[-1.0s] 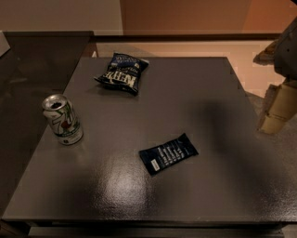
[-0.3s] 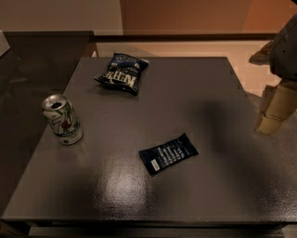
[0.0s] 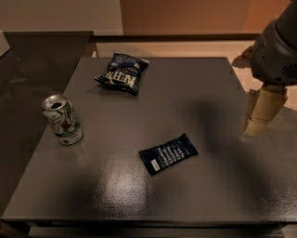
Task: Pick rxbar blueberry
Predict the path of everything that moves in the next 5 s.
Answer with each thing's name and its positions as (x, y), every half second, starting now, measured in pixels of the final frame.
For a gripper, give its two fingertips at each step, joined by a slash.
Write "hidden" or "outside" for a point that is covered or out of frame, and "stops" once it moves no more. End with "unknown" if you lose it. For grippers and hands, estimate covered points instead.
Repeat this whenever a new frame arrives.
dark blue RXBAR bar: (168, 154) (168, 154) (168, 154) (168, 154) (168, 154) (168, 154) (168, 154) (170, 155) (174, 160) (176, 158) (175, 148)
robot gripper: (246, 139)/(233, 65) (227, 145)/(207, 73) (213, 152)/(185, 83) (207, 166)/(173, 99) (202, 179)/(162, 115) (197, 186)/(158, 126) (192, 193)/(155, 138) (187, 186)/(157, 141) (177, 172)/(163, 152) (178, 169)/(165, 149) (177, 158)/(165, 139)

